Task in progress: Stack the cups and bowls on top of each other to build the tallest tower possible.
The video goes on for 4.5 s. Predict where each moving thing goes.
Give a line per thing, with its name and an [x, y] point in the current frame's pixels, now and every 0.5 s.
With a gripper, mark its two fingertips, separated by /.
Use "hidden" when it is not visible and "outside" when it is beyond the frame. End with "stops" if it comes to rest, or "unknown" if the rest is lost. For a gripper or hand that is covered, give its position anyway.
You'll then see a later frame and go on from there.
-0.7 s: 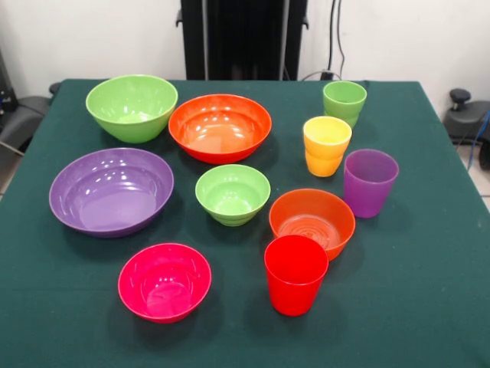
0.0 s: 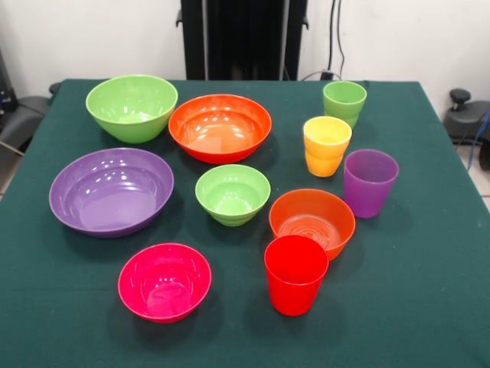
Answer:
gripper: outside outside outside outside outside outside outside [263, 19]/[232, 14] [262, 43]/[233, 38] [266, 53]/[238, 48]

